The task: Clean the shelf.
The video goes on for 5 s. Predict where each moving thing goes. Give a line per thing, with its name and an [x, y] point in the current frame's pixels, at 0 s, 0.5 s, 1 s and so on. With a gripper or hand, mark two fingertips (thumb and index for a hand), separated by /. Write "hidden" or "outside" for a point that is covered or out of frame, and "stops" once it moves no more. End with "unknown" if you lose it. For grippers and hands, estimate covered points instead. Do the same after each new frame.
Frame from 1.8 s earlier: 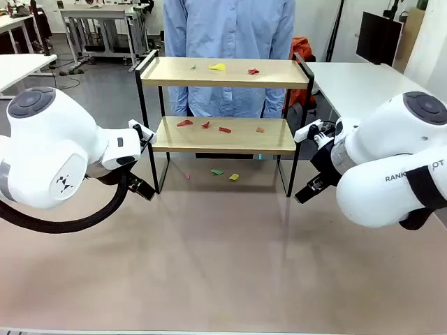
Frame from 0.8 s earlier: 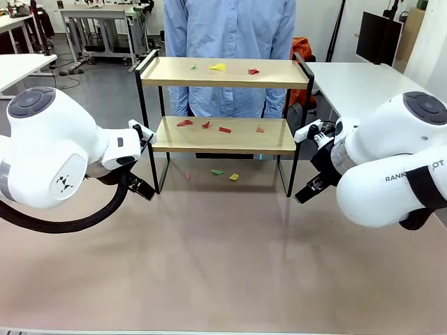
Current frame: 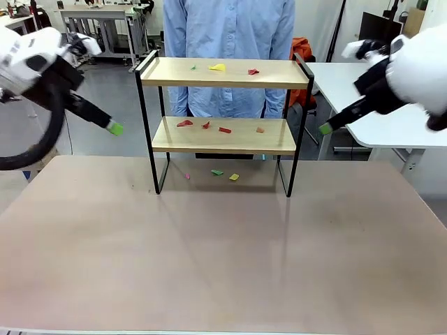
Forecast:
robot's left gripper: [119, 133]/[103, 122] [84, 132]/[86, 116] [82, 137]/[85, 120] [81, 134]/[83, 118] [84, 122]/[87, 110] [73, 124]/[80, 109] [77, 136]/[82, 118] stops
robot's right gripper: [344, 121]/[323, 131] [374, 120]/[372, 131] [374, 131]/[373, 140] [376, 128]/[375, 137] [368, 120]/[373, 129] [373, 122]/[384, 134] stops

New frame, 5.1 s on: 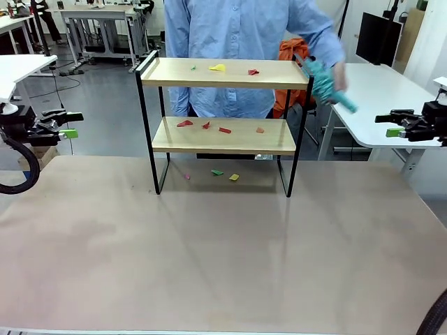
teal microfiber duster: [324, 84] [345, 64] [346, 64] [342, 64] [338, 63] [335, 62] stops
hand on the right: [338, 89]/[334, 101] [363, 65]/[354, 83] [364, 65]/[355, 84] [360, 65]/[352, 83] [356, 64]/[348, 82] [353, 64]/[345, 82] [352, 66]/[344, 84] [351, 66]/[343, 83] stops
robot's right gripper: [376, 121]/[387, 132] [376, 121]/[387, 132] [376, 121]/[387, 132] [383, 115]/[394, 126] [414, 69]/[419, 75] [404, 50]/[386, 56] [404, 55]/[383, 60] [399, 61]/[376, 63] [386, 74]/[355, 72] [377, 82]/[346, 80] [369, 89]/[347, 88]

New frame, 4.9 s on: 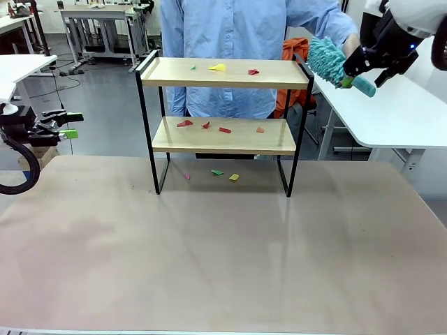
teal microfiber duster: [333, 65] [333, 65] [335, 65] [337, 66] [337, 69] [337, 70] [349, 76] [370, 113] [382, 160] [351, 205] [331, 226]
hand on the right: [349, 68]/[341, 85] [349, 68]/[341, 85] [350, 69]/[343, 86] [357, 62]/[361, 70] [319, 107]/[325, 110] outside outside outside outside outside outside
robot's right gripper: [374, 87]/[344, 86] [369, 89]/[349, 88] [361, 92]/[356, 92] [363, 91]/[358, 91] [362, 92]/[358, 92] [362, 92]/[358, 92] [375, 93]/[371, 93] [438, 108]/[434, 110] outside [437, 168]/[440, 172] [410, 187]/[413, 190]

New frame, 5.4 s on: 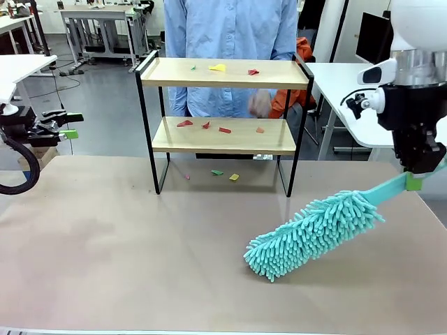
teal microfiber duster: [330, 226] [330, 226] [330, 226] [330, 226] [314, 209] [276, 156] [257, 134] [251, 134] [228, 127] [205, 119] [182, 112]
hand on the right: [249, 110]/[255, 118] [235, 117]/[236, 124] [235, 117]/[235, 124] [235, 117]/[235, 124] [235, 112]/[236, 120] outside outside outside outside outside outside
robot's right gripper: [410, 187]/[412, 190] [410, 187]/[413, 190] [410, 187]/[413, 190] [410, 187]/[413, 190] [399, 182]/[400, 185] [336, 159]/[332, 160] [294, 159]/[288, 160] [296, 154]/[290, 155] [233, 158]/[227, 158] [189, 155]/[183, 154] [177, 145]/[171, 144]

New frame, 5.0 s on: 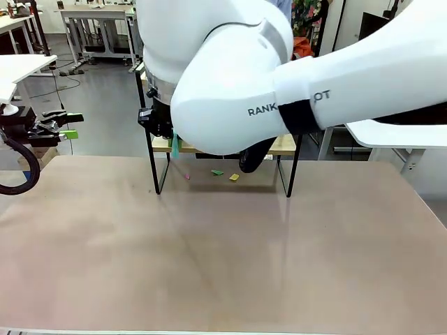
teal microfiber duster: [182, 112] [175, 118] [173, 124] [187, 125] [221, 124] [255, 124] [281, 123] [293, 123] [282, 124] [259, 129] [266, 152]
robot's right gripper: [177, 145]/[171, 144] [170, 151]/[164, 151] [167, 164]/[162, 163] [169, 164]/[164, 163] [200, 161]/[195, 160] [250, 161]/[245, 160] [293, 169]/[287, 169] [302, 164]/[296, 164] [291, 157]/[286, 157] [295, 154]/[290, 155] [317, 169]/[315, 171]

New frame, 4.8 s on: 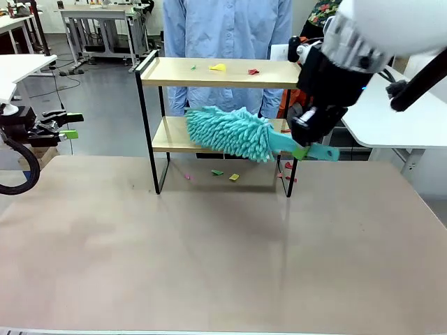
teal microfiber duster: [247, 136] [293, 176] [332, 210] [345, 216] [353, 219] [353, 219] [353, 219] [353, 219] [352, 216] [351, 214] [345, 198]
hand on the left: outside outside outside outside outside [205, 99]/[199, 106] [220, 30]/[214, 39] [221, 43]/[212, 59] stops
robot's right gripper: [301, 156]/[297, 158] [361, 192]/[360, 194] outside outside outside outside outside outside outside outside outside

